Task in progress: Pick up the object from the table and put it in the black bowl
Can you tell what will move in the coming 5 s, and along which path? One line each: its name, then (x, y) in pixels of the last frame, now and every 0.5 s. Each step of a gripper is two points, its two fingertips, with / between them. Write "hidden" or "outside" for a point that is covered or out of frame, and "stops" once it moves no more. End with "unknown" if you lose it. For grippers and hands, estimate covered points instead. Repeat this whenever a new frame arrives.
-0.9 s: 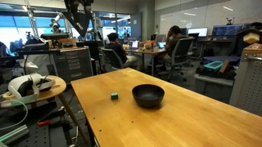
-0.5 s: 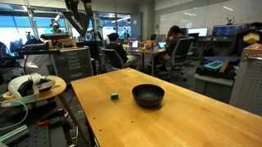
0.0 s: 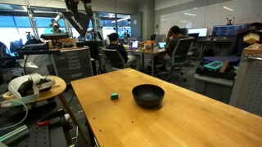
gripper: (90, 16)/(79, 20) (92, 20)/(81, 24) (97, 35)/(89, 37) (105, 52)/(97, 51) (108, 64)/(102, 61) (113, 73)/(107, 68) (116, 82)/(111, 76) (118, 89)/(114, 82) (117, 94)/(113, 87) (115, 97)/(112, 90) (114, 99)/(111, 95)

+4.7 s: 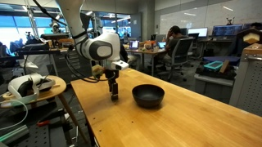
small green cube: (114, 96) (115, 95) (117, 94) (121, 83) (128, 76) (138, 74) (142, 79) (146, 86) (149, 91) (149, 96) (149, 97)
gripper: (114, 99)/(111, 92) (113, 99)/(112, 96) (115, 97)/(113, 94) (119, 87)/(117, 84) (127, 77)/(124, 74) (136, 77)/(134, 74) (143, 83)/(140, 80) (146, 90)/(144, 86) (148, 95)/(146, 92) (151, 93)/(147, 88) (152, 88)/(147, 81)

